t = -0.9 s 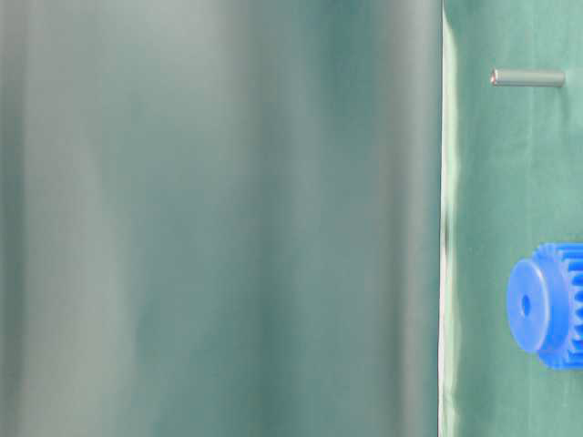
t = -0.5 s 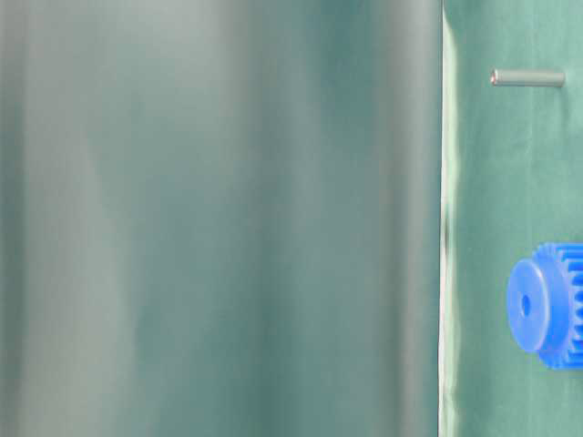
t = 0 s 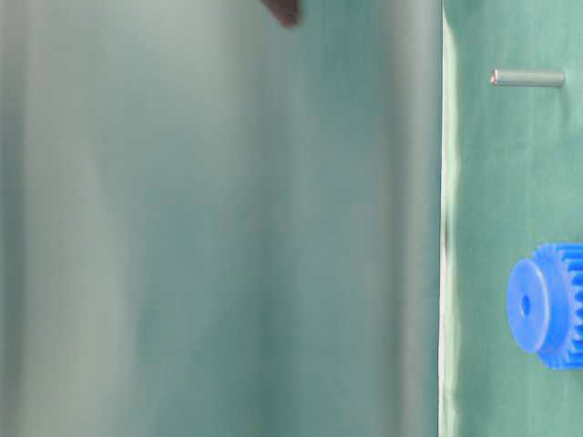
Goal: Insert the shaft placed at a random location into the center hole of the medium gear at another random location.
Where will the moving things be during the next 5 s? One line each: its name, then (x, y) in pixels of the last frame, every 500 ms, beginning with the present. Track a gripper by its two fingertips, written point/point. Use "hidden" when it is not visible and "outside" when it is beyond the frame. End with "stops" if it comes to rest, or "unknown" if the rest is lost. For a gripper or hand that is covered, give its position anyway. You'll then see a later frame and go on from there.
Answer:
silver metal shaft: (527, 78) (527, 78) (527, 78) (527, 78) (493, 78) (434, 78) (436, 94) (435, 227) (445, 311) (452, 312) (458, 311)
black robot gripper: (288, 25)/(297, 19) (421, 76)/(445, 78) (451, 80)/(468, 81) (480, 84)/(491, 83) (459, 86)/(468, 83) (402, 86)/(409, 83) (404, 101)/(411, 97) (401, 234)/(407, 230) (409, 320)/(416, 315) (416, 322)/(423, 316) (421, 322)/(428, 315)

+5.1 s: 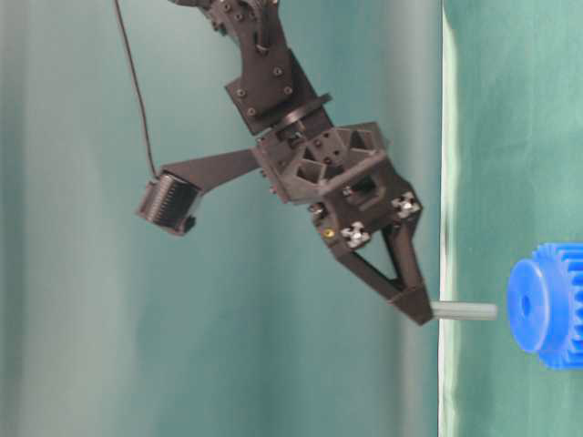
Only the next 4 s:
silver metal shaft: (459, 310) (486, 310) (474, 304) (462, 303) (491, 307) (532, 306) (549, 304) stops
black robot gripper: (422, 321)/(429, 315) (452, 330)/(459, 322) (439, 321)/(446, 315) (428, 319)/(435, 313) (459, 322)/(466, 316) (501, 321)/(508, 314) (516, 320)/(524, 312) (516, 320)/(525, 312) (519, 323)/(528, 311)

